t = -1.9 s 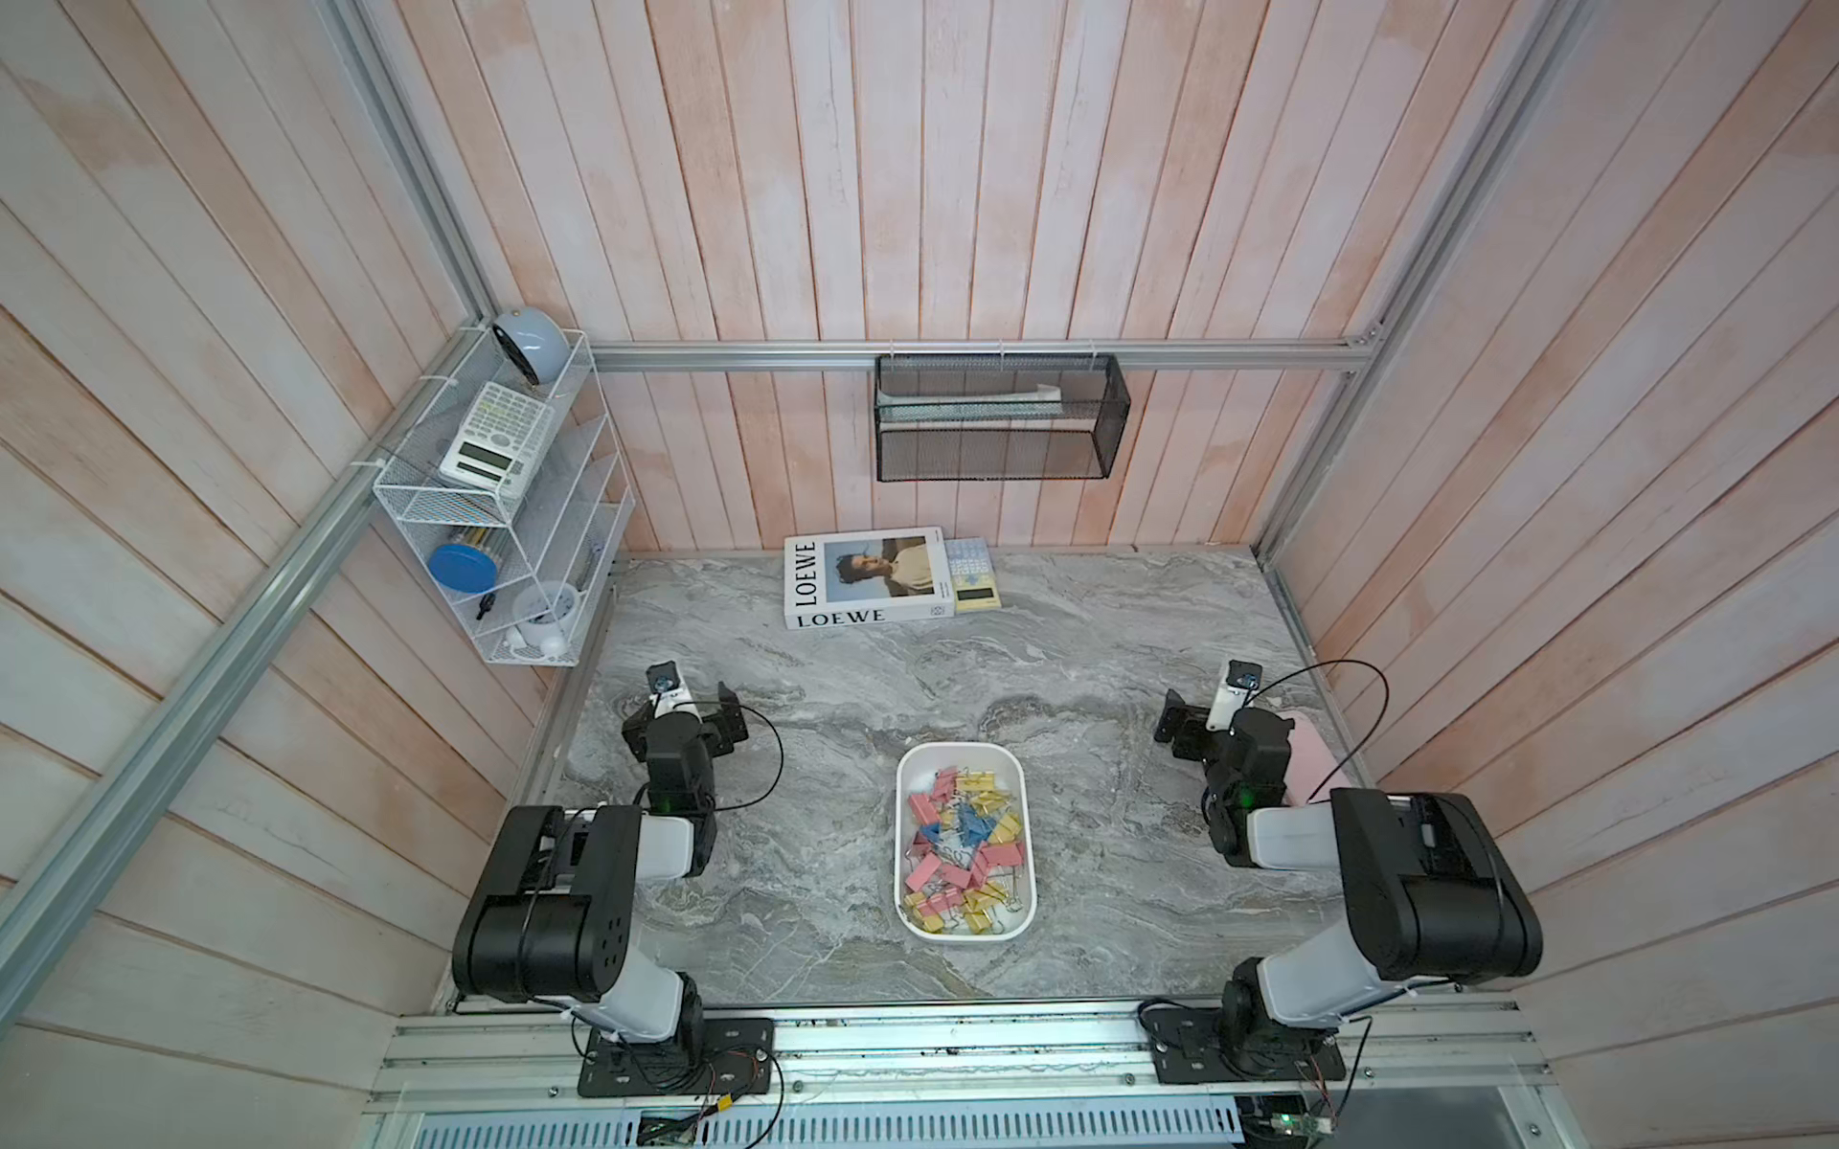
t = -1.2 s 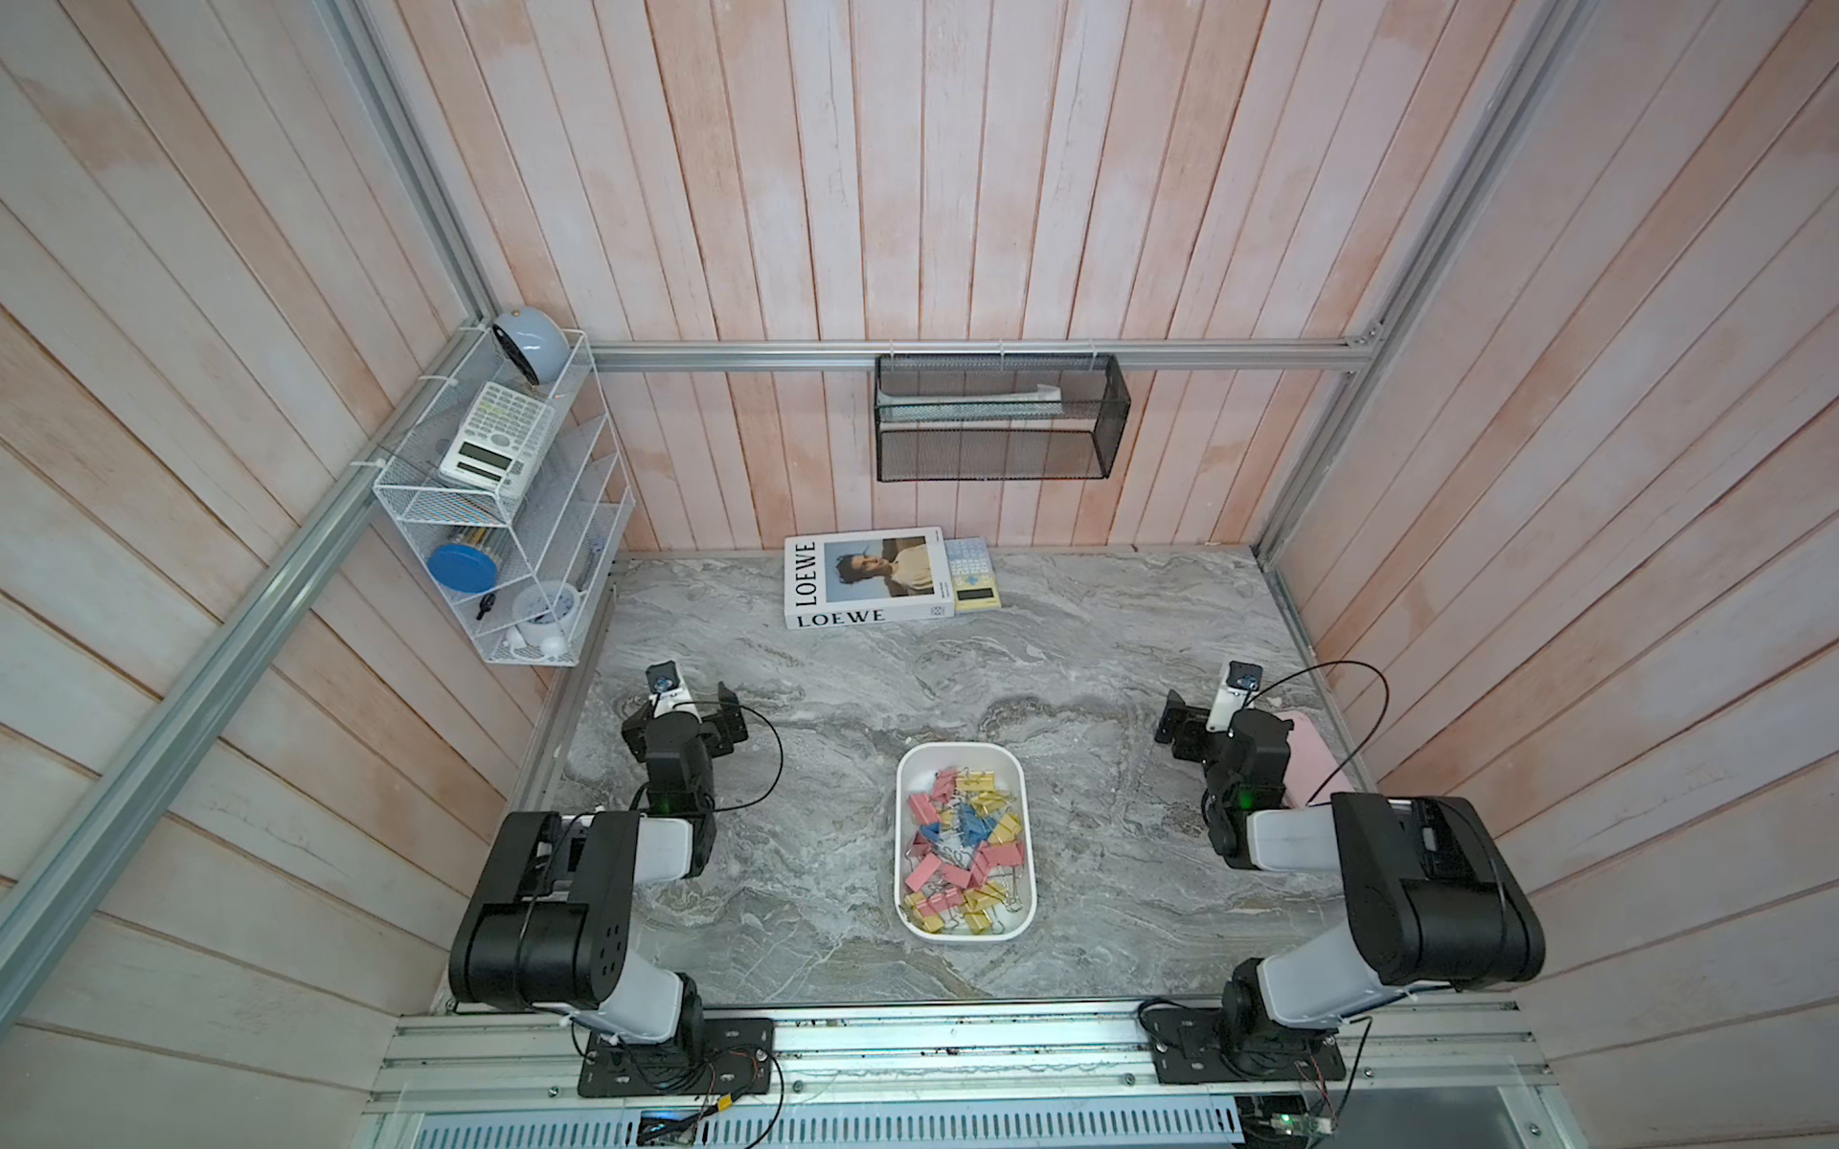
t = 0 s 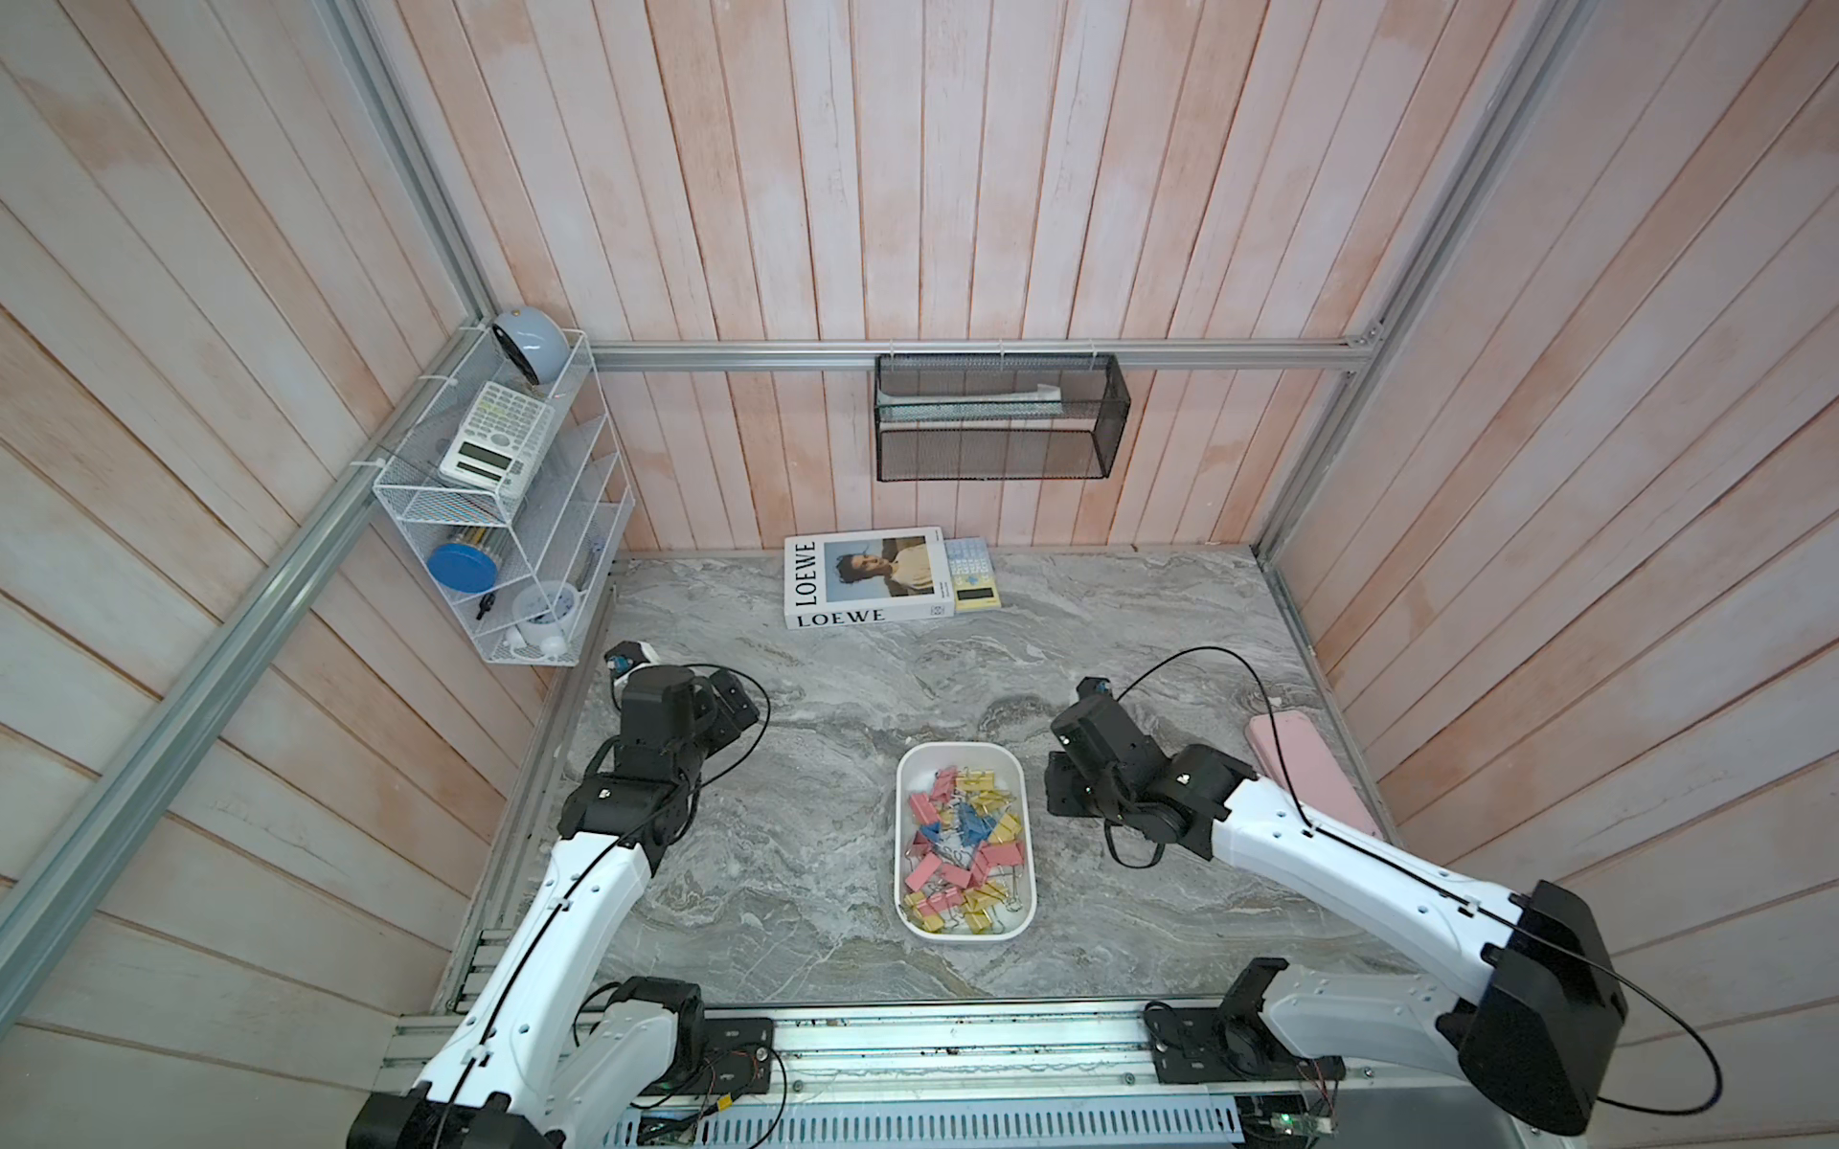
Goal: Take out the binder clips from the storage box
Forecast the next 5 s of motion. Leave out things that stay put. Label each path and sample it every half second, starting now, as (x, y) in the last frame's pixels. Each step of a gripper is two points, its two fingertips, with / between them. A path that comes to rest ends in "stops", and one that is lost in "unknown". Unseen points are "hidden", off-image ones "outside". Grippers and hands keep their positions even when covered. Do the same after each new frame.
white storage box: (963, 842) (963, 842) (963, 842) (979, 794) (968, 755) stops
pink binder clip: (942, 784) (942, 784) (942, 784) (956, 743) (945, 710) (940, 707) hidden hidden hidden hidden hidden
yellow binder clip: (977, 787) (977, 787) (977, 787) (988, 744) (977, 710) (974, 710) hidden hidden hidden (974, 710) (974, 710)
yellow binder clip: (928, 911) (928, 911) (928, 911) (944, 856) (937, 816) stops
pink binder clip: (922, 870) (922, 870) (922, 870) (936, 823) (928, 784) stops
pink binder clip: (954, 873) (954, 873) (954, 873) (968, 823) (957, 784) stops
pink binder clip: (997, 856) (997, 856) (997, 856) (1008, 808) (997, 770) stops
robot's left gripper: (672, 724)/(736, 682) (684, 735)/(750, 696) (687, 739)/(753, 700) (688, 738)/(755, 701) (706, 731)/(774, 699) (814, 699)/(872, 697) (920, 672)/(955, 681) (949, 680)/(975, 690) (947, 691)/(956, 695) (941, 684)/(944, 685) (842, 670)/(845, 671)
robot's right gripper: (1048, 776)/(1080, 777) (1018, 810)/(1038, 810) (1022, 820)/(1029, 820) (1039, 777)/(1045, 778) (1017, 735)/(1023, 735) (996, 705)/(1058, 705) (1076, 711)/(1149, 726) (1104, 722)/(1178, 743) (1103, 724)/(1176, 745) (1084, 724)/(1154, 744) (1022, 704)/(1088, 715)

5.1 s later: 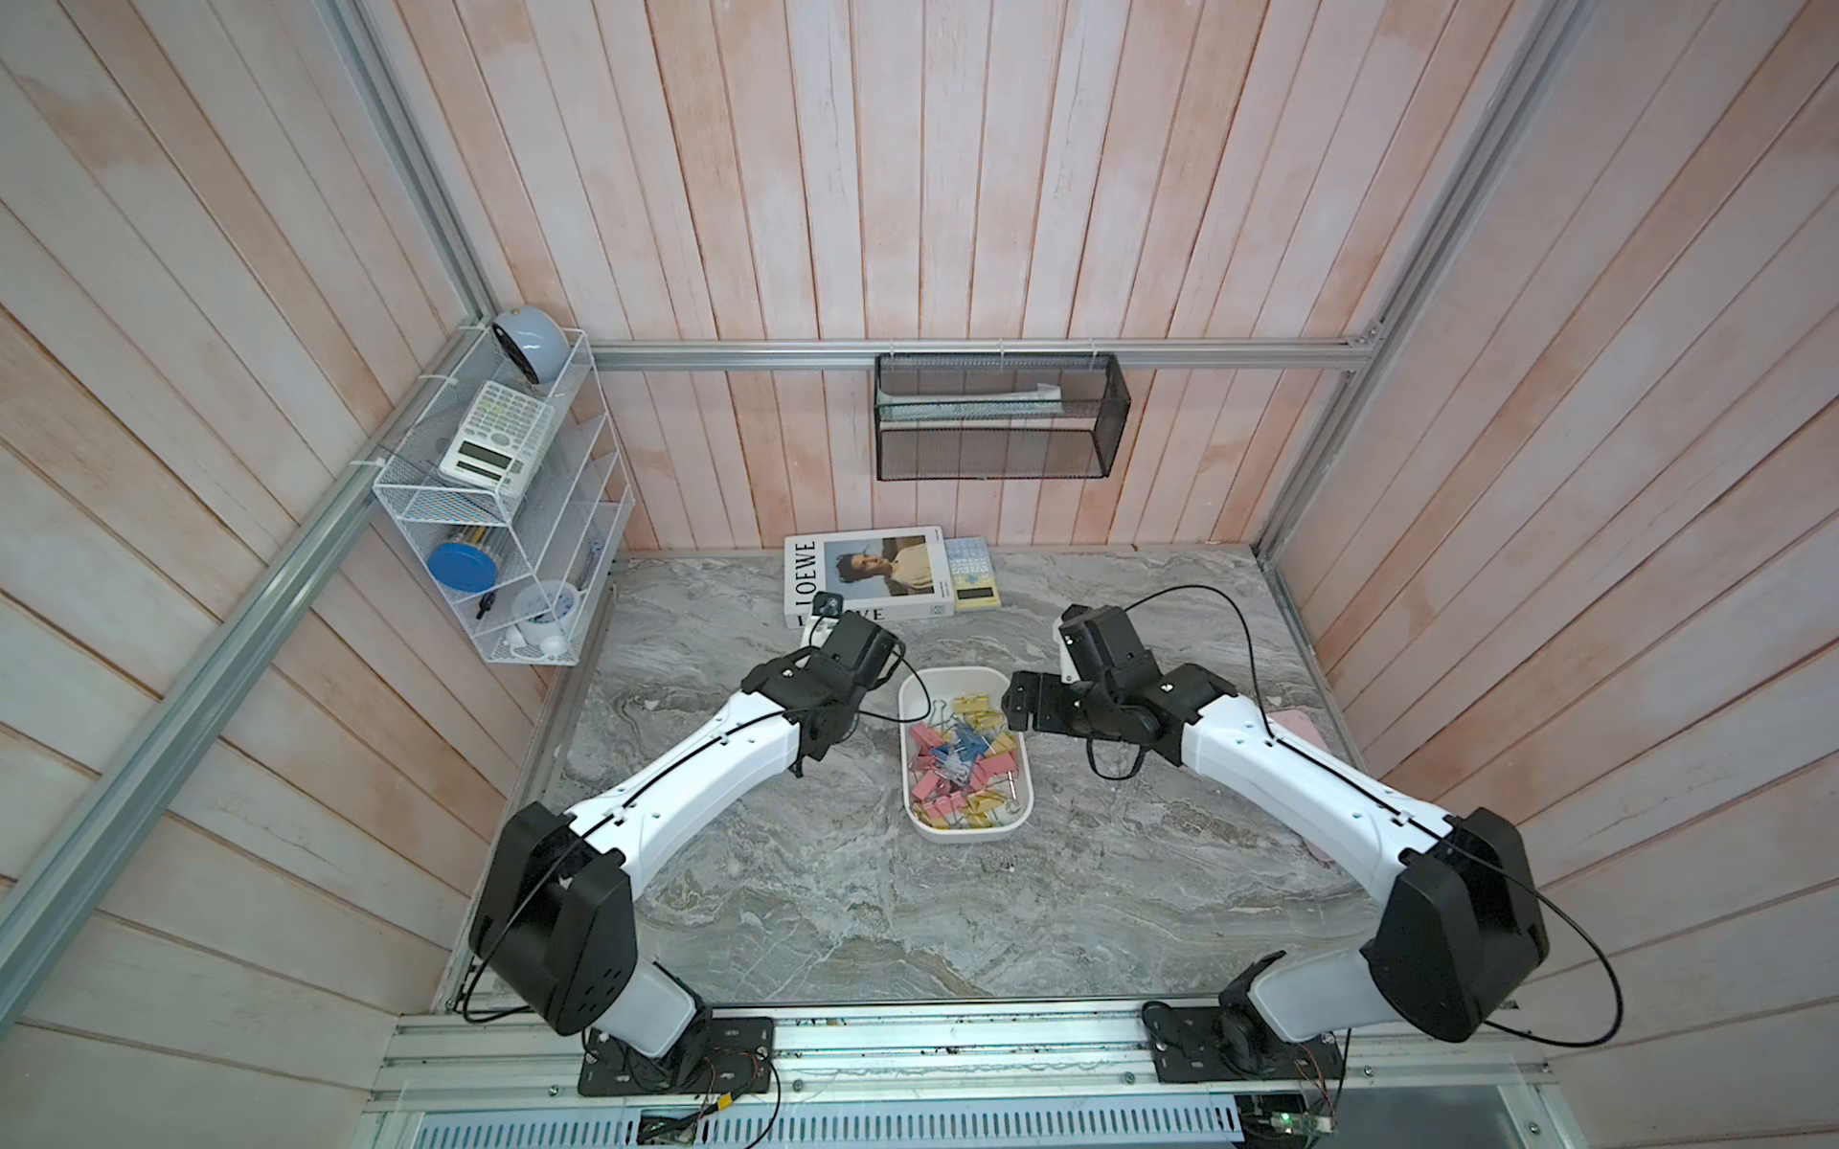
yellow binder clip: (974, 710) (974, 710) (974, 710) (974, 710) (974, 710) hidden hidden hidden hidden hidden (945, 678)
robot's left gripper: (801, 685)/(805, 685) (756, 718)/(759, 718) (757, 702)/(791, 700) (801, 670)/(856, 670) (905, 657)/(946, 667) (955, 677)/(981, 690) (953, 693)/(977, 709) (962, 694)/(974, 703) (963, 697)/(965, 698) (931, 694)/(933, 695) (934, 696)/(936, 698)
robot's right gripper: (1004, 704)/(1069, 711) (974, 710)/(1039, 712) (983, 711)/(1050, 712) (1026, 710)/(1093, 715) (1070, 714)/(1139, 724) (1084, 720)/(1154, 732) (1090, 726)/(1160, 738) (1091, 728)/(1161, 741) (1087, 730)/(1156, 743) (1071, 730)/(1137, 745) (1059, 726)/(1125, 740)

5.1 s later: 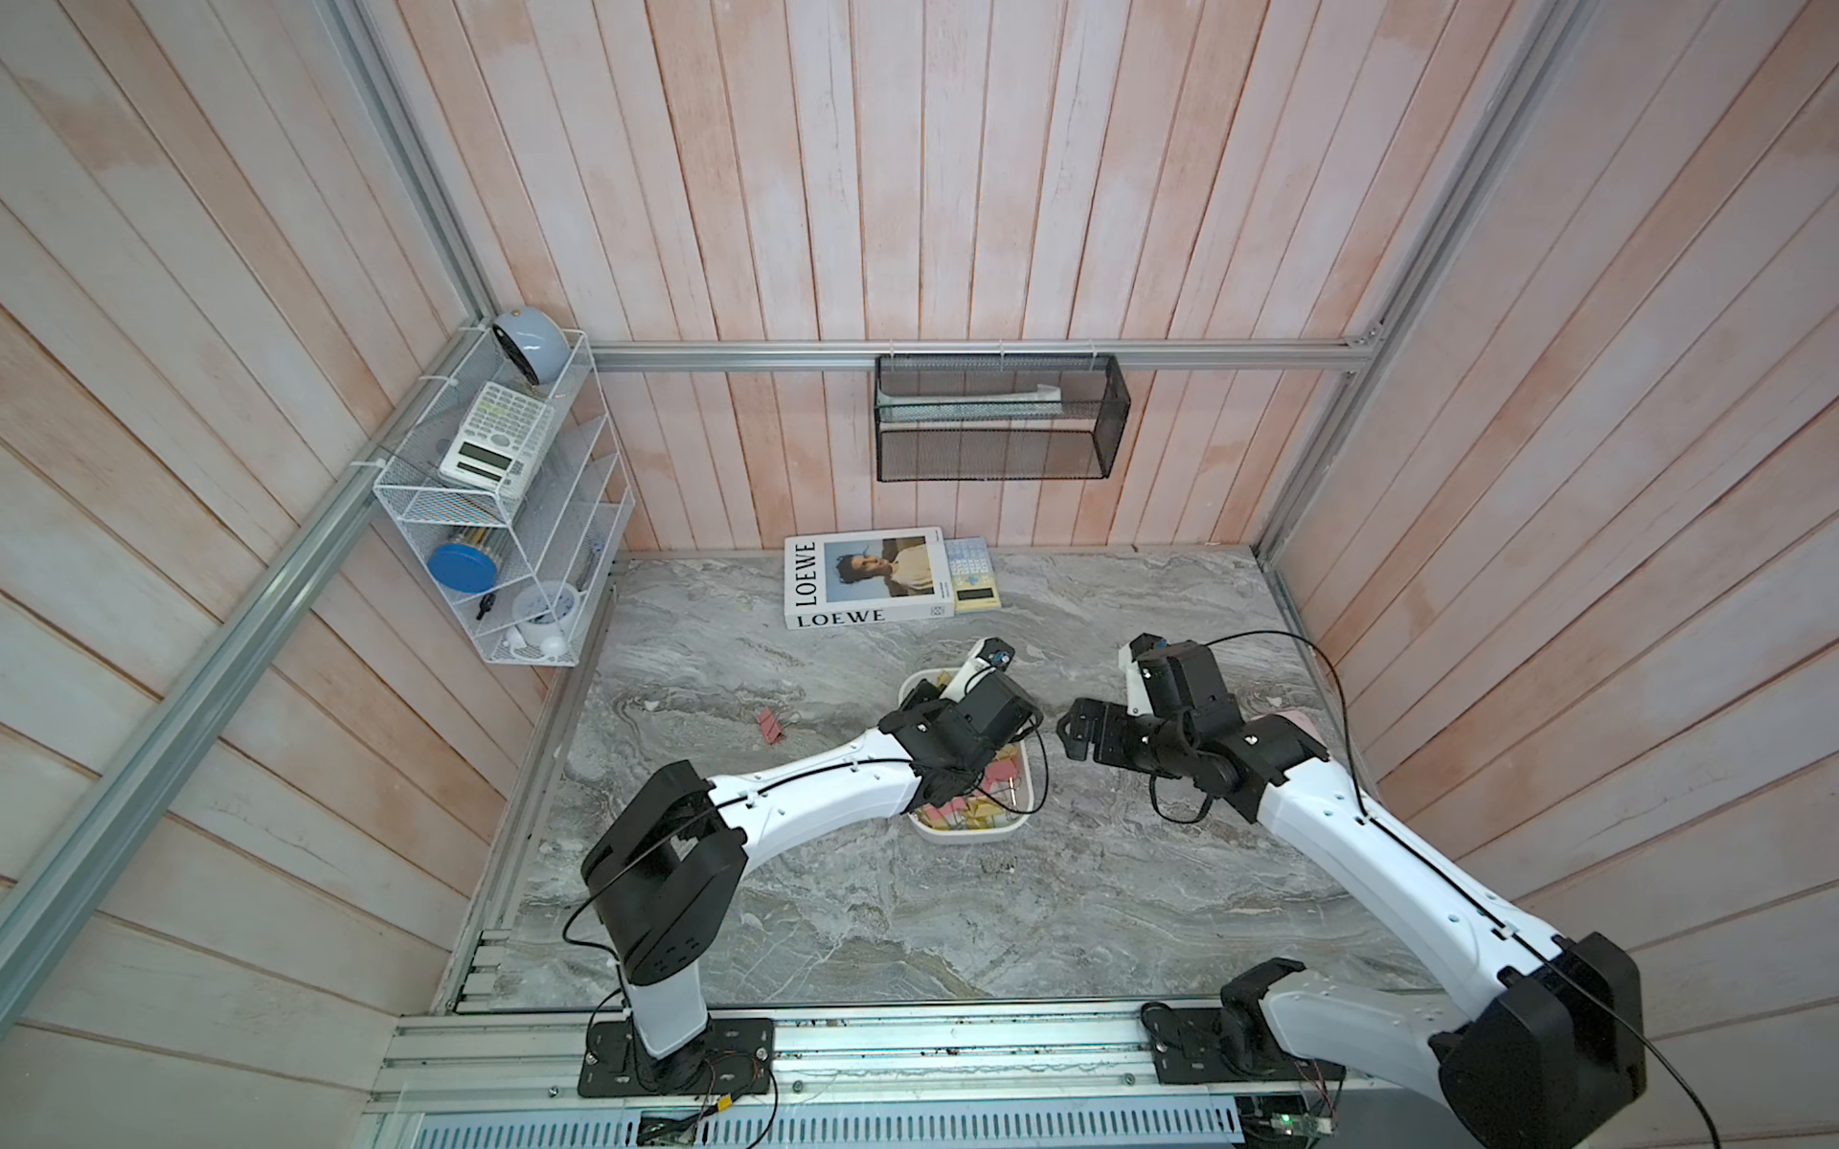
yellow binder clip: (945, 678) (870, 679) hidden hidden hidden hidden hidden hidden hidden hidden (739, 764)
yellow binder clip: (934, 813) (934, 813) (934, 813) (934, 813) hidden hidden hidden hidden (916, 760) (861, 741) (905, 733)
robot's left gripper: (936, 694)/(937, 695) (891, 684)/(893, 685) (744, 742)/(746, 742) (721, 763)/(741, 763) (716, 743)/(791, 731) (728, 726)/(803, 709) (726, 723)/(802, 704) (725, 724)/(802, 704) (727, 713)/(804, 693) (676, 697)/(757, 665) (669, 718)/(750, 687)
robot's right gripper: (1058, 727)/(1124, 740) (1040, 722)/(1105, 732) (974, 719)/(1038, 716) (940, 731)/(994, 725) (937, 755)/(966, 749) (909, 805)/(930, 796) (917, 812)/(924, 809) (930, 799)/(933, 797) (935, 746)/(939, 745) (864, 728)/(868, 727) (920, 711)/(924, 711)

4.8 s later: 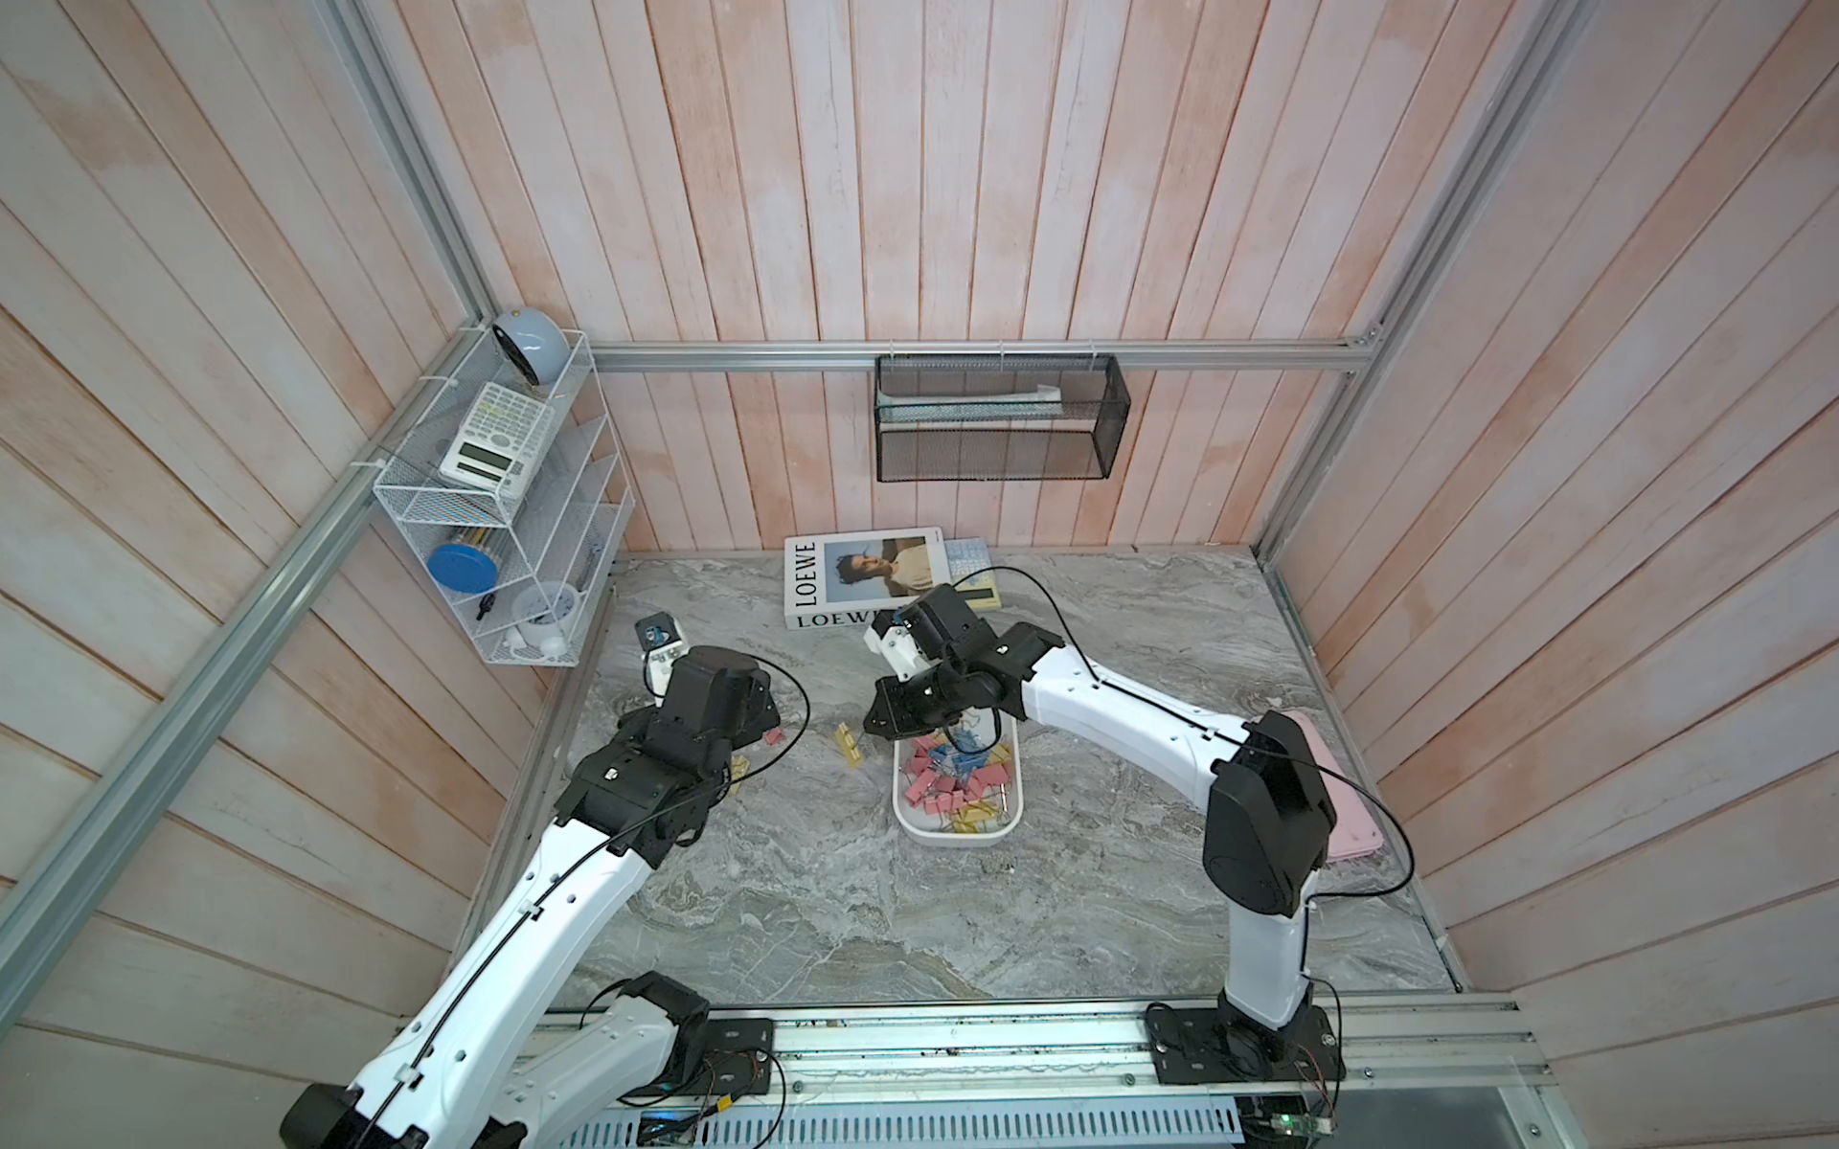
yellow binder clip: (848, 741) (992, 720) (1059, 730) (1094, 746) (1084, 743) stops
pink binder clip: (917, 784) (917, 784) (917, 784) (917, 784) (917, 784) (917, 784) (917, 784) hidden hidden hidden (770, 793)
robot's left gripper: (665, 712)/(747, 679) (692, 710)/(771, 683) (722, 708)/(798, 687) (725, 710)/(802, 689) (728, 712)/(804, 691) (799, 710)/(868, 702) (895, 738)/(923, 740) (921, 774)/(937, 778) (924, 766)/(927, 767) (872, 714)/(875, 714) (760, 750)/(763, 748)
robot's right gripper: (866, 727)/(869, 726) (1022, 699)/(1027, 700) (1078, 725)/(1081, 727) (1112, 721)/(1116, 722) (1035, 733)/(1072, 737) (1030, 693)/(1097, 702) (1048, 713)/(1116, 722) (1051, 711)/(1119, 721) (1048, 708)/(1115, 718) (1018, 700)/(1084, 708) (983, 703)/(1048, 705)

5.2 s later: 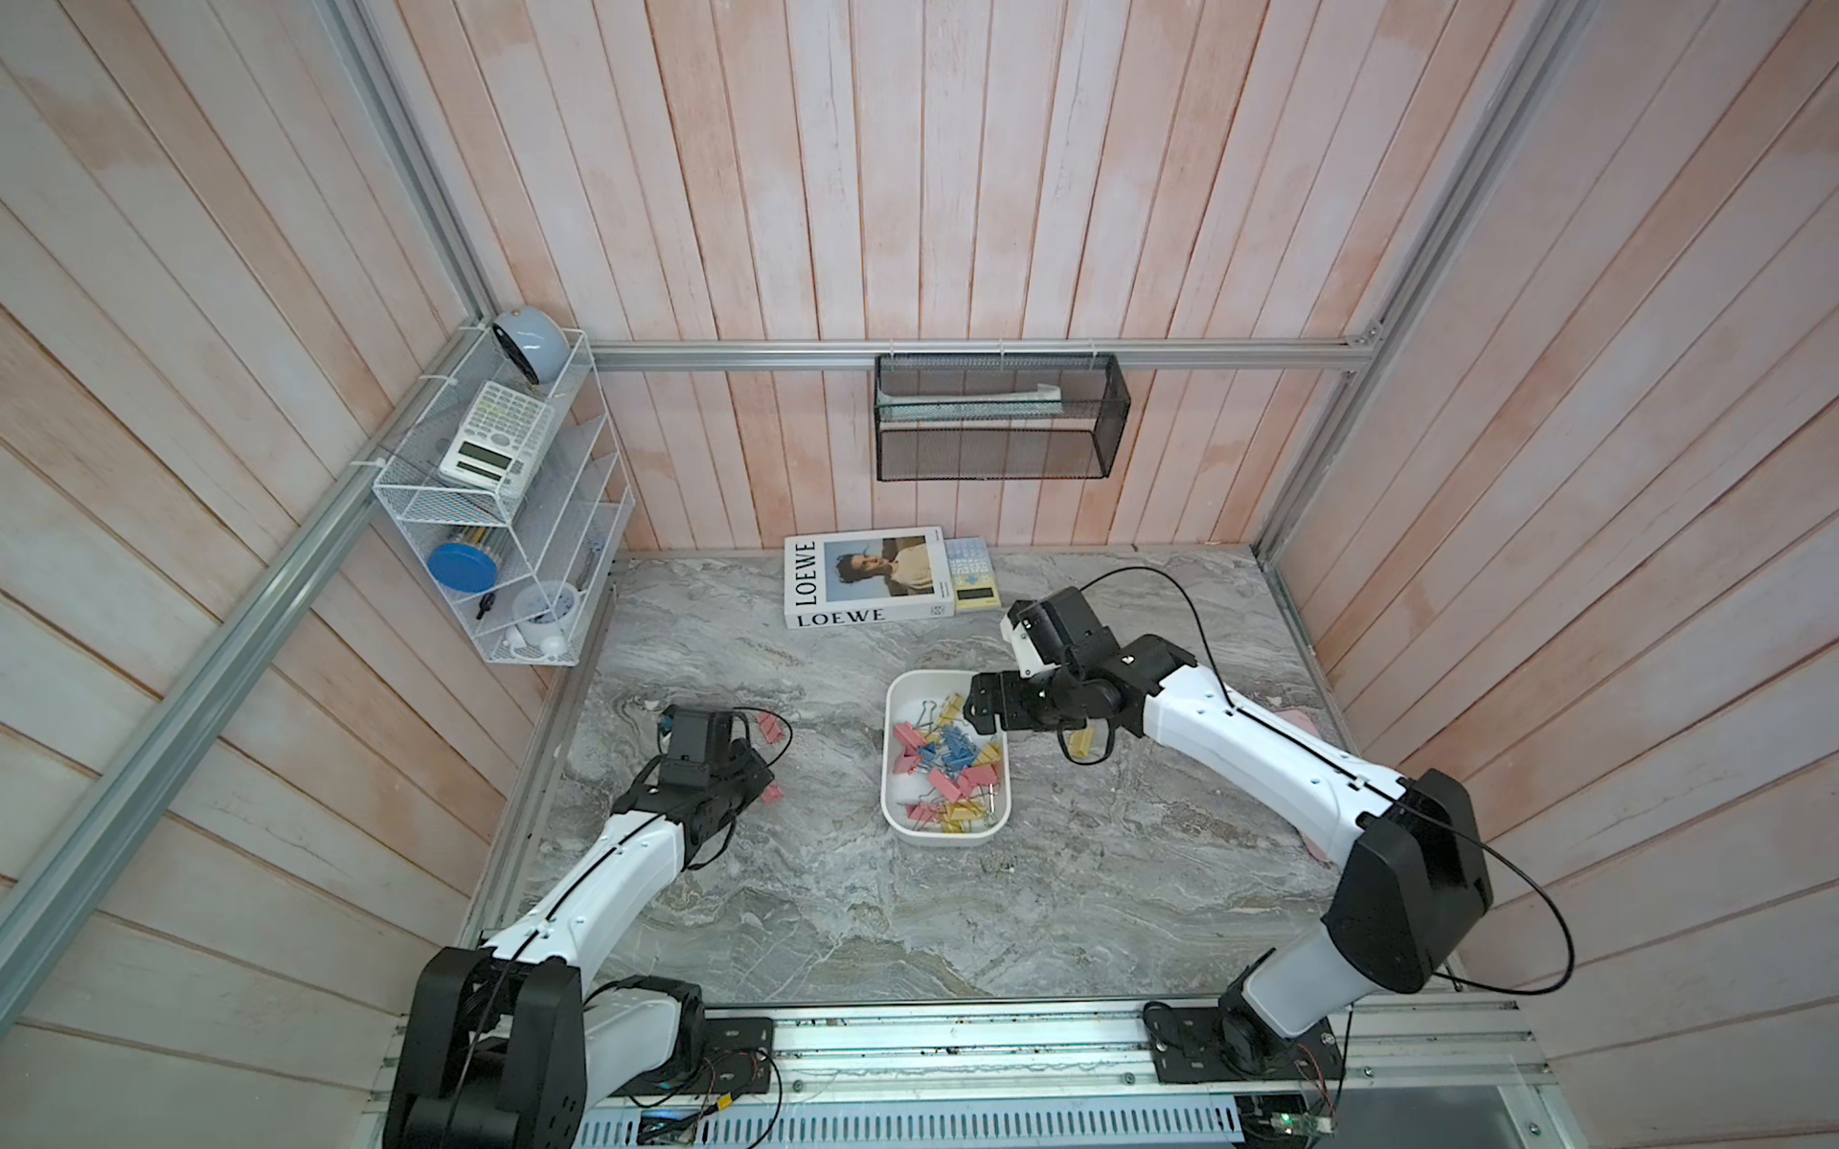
pink binder clip: (942, 781) (942, 781) (940, 776) (938, 770) (983, 704) (1062, 685) stops
robot's left gripper: (751, 775)/(754, 773) (726, 802)/(769, 755) (713, 769)/(763, 718) (717, 765)/(769, 715) (745, 749)/(800, 704) (792, 747)/(852, 712) (828, 743)/(893, 716) (866, 742)/(936, 730) (934, 745)/(966, 751) (946, 767)/(961, 772) (954, 758)/(957, 759)
robot's right gripper: (964, 713)/(1027, 711) (930, 770)/(965, 758) (940, 788)/(954, 782) (944, 772)/(947, 771) (998, 703)/(1000, 703) (1093, 693)/(1094, 694) (1083, 692)/(1084, 694) (1090, 677)/(1119, 702) (1119, 686)/(1171, 720) (1124, 698)/(1179, 733) (1105, 706)/(1162, 738)

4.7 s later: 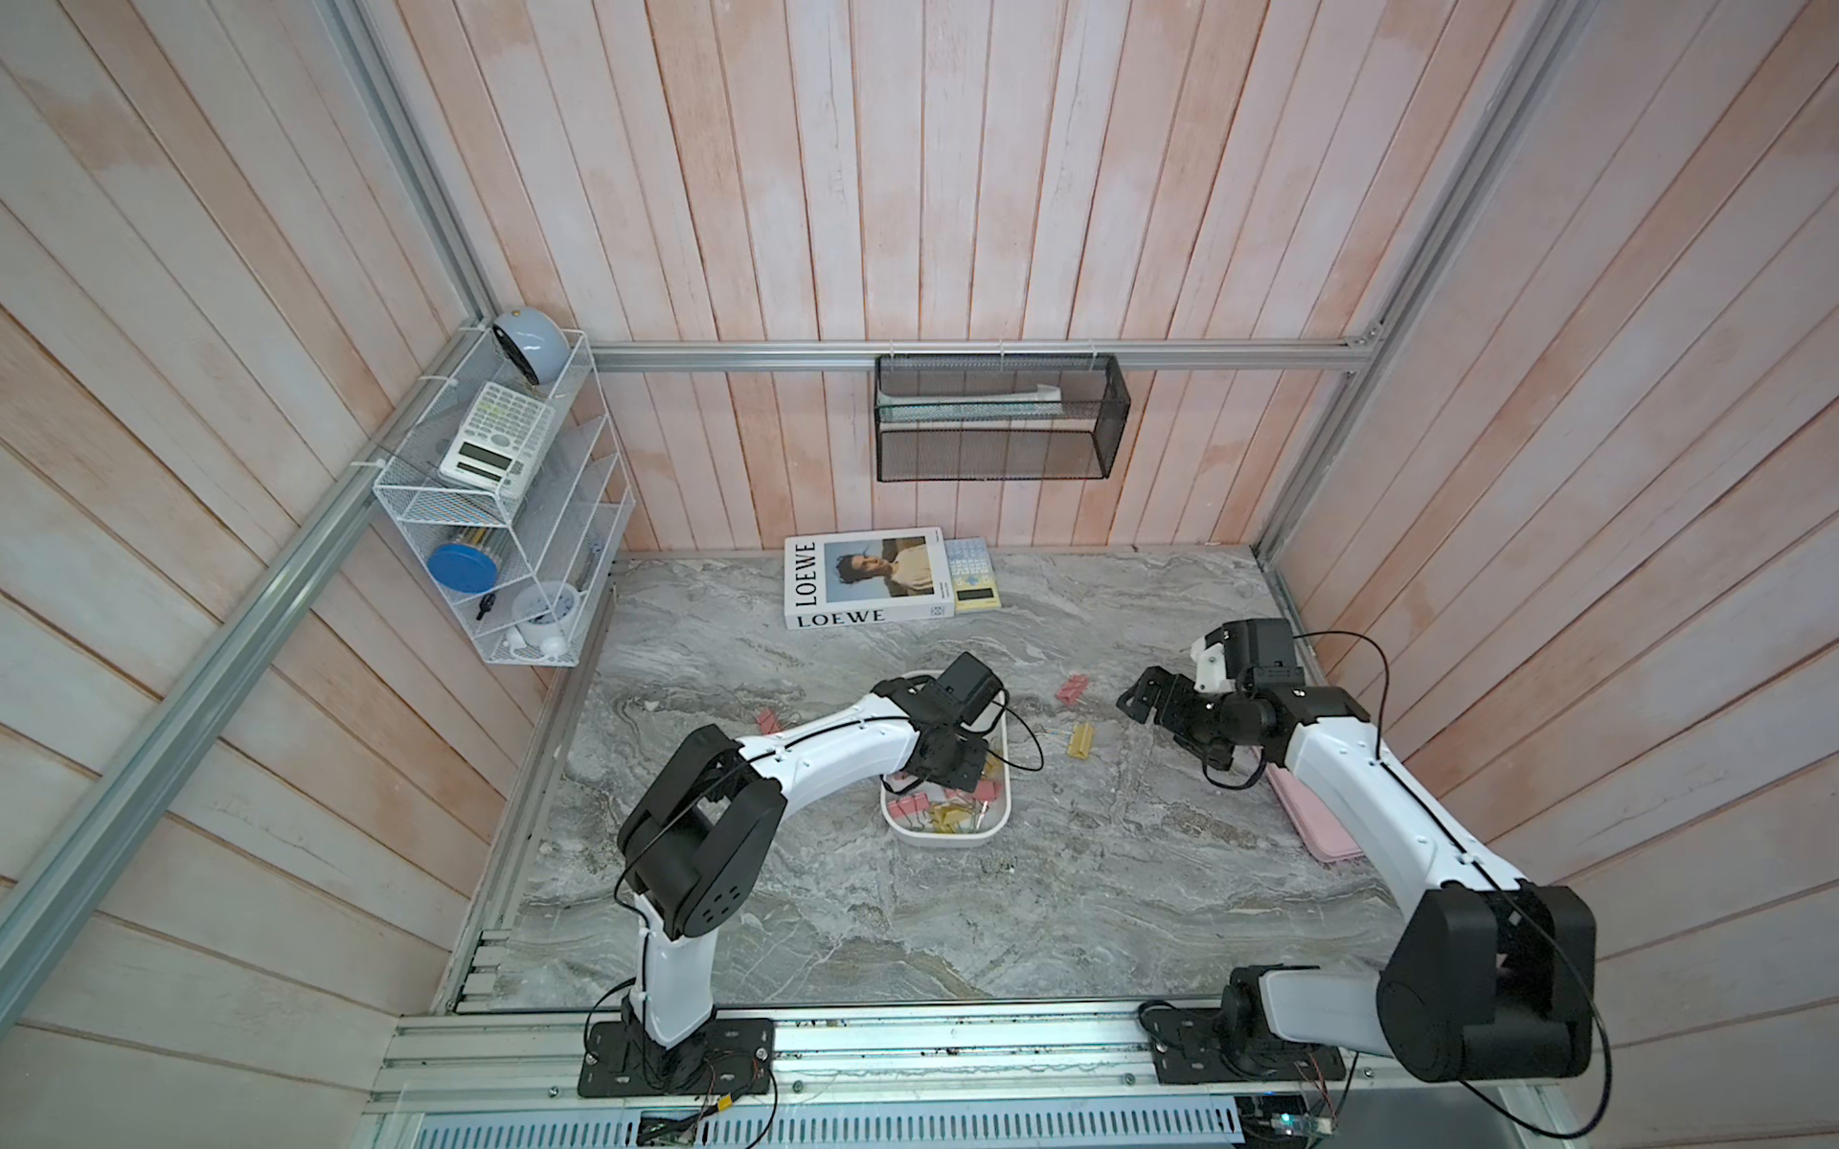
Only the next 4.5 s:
pink binder clip: (974, 787) (968, 770) (931, 739) stops
robot's left gripper: (953, 768)/(958, 770) (947, 747)/(950, 748) (885, 717)/(888, 717) (896, 732)/(900, 732) (911, 731)/(914, 730) stops
robot's right gripper: (1120, 703)/(1176, 737) (1090, 709)/(1147, 737) (1035, 695)/(1094, 713) (985, 722)/(1040, 727) (947, 763)/(982, 753) (937, 755)/(962, 742) (941, 761)/(955, 752) (940, 755)/(951, 748) (942, 746)/(952, 741) (941, 735)/(952, 733)

